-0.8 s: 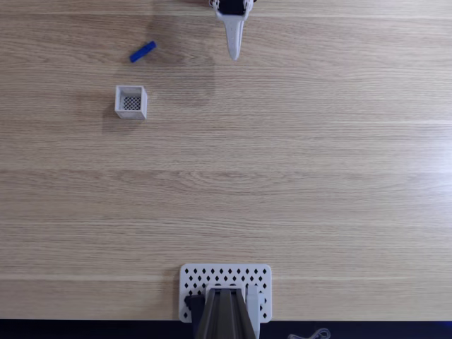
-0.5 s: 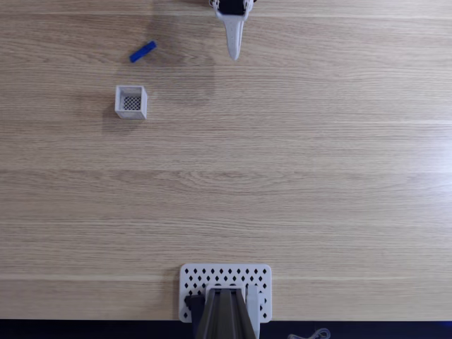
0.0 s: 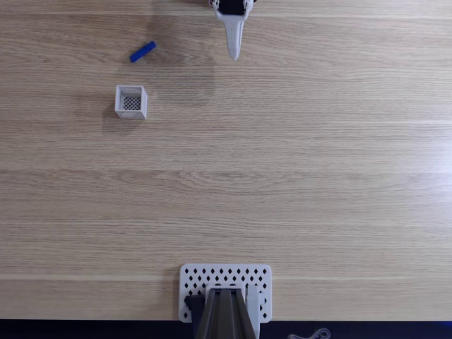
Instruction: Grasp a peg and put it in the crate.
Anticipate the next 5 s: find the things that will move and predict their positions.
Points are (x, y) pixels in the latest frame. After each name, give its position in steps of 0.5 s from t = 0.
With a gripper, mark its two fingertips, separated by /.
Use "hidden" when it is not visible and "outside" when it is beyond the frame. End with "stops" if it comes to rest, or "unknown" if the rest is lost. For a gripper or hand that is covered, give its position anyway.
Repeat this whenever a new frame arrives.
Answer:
blue peg: (143, 52) (143, 52) (143, 52) (143, 52) (143, 52) (143, 52) (143, 52) (138, 50) (127, 53) (105, 72) (114, 83)
gripper: (238, 51)/(238, 51) (238, 51)/(238, 51) (235, 51)/(235, 51) (179, 51)/(179, 51) (136, 46)/(136, 46) (134, 48)/(140, 57) (144, 48)/(150, 56) (143, 44)/(149, 51) (132, 54)/(133, 55) (116, 75)/(117, 76) (129, 92)/(131, 93)

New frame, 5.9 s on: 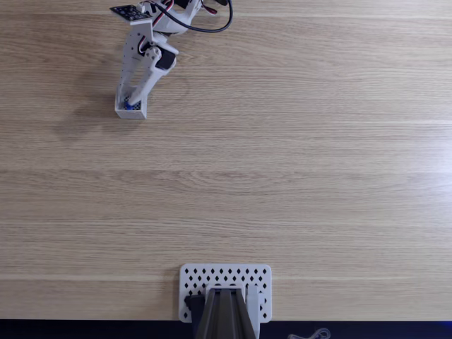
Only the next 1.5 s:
gripper: (127, 96)/(133, 101) (139, 80)/(139, 80) (194, 66)/(194, 66) (230, 54)/(230, 54)

